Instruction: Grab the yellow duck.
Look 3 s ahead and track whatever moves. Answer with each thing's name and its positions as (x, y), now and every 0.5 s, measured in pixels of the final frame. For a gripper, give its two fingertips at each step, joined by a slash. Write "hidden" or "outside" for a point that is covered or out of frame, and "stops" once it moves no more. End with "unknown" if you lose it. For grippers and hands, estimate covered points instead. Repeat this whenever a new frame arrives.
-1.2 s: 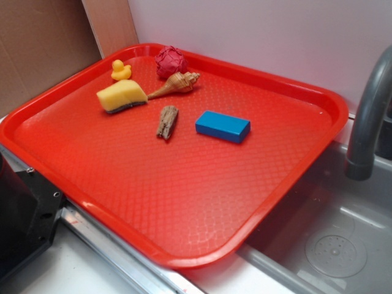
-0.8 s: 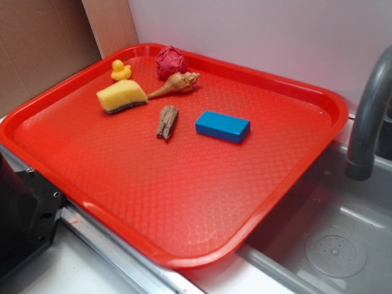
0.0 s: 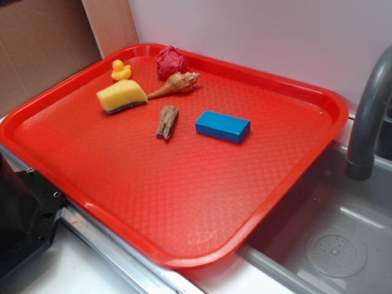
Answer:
yellow rubber duck: (121, 71) (121, 71) (121, 71) (121, 71) (121, 65) (121, 50) (121, 35)
robot's right gripper: outside (63, 28)/(105, 8) (88, 59)/(125, 42) (101, 76)/(136, 62) (111, 76)/(136, 67) (111, 78)/(135, 69) (115, 50)/(143, 46)

